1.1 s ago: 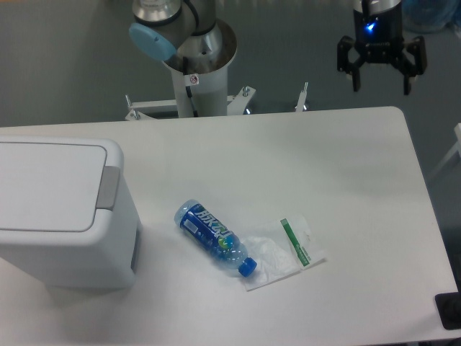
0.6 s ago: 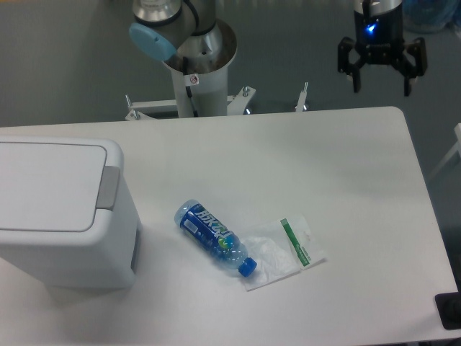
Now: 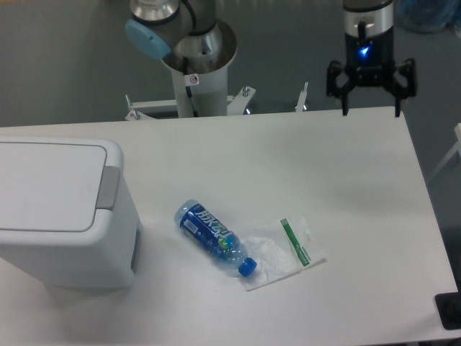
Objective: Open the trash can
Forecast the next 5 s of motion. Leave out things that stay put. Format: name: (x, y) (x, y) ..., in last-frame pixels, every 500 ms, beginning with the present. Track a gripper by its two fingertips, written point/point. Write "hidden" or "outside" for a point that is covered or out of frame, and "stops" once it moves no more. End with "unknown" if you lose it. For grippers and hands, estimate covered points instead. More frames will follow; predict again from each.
gripper: (397, 114)/(349, 113) (358, 157)/(309, 162) (291, 182)/(237, 185) (221, 184)/(163, 179) (189, 186)/(131, 179) (174, 191)/(119, 181) (163, 195)/(109, 185) (163, 196)/(109, 186) (164, 197)/(110, 187) (164, 198)/(111, 188) (165, 190)/(108, 180)

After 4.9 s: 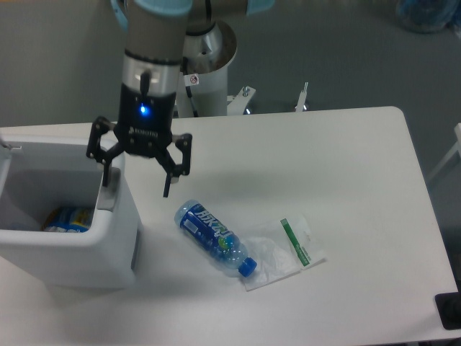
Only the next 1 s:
gripper: (164, 197)/(110, 187) (210, 157)/(150, 153) (364, 147)/(310, 153)

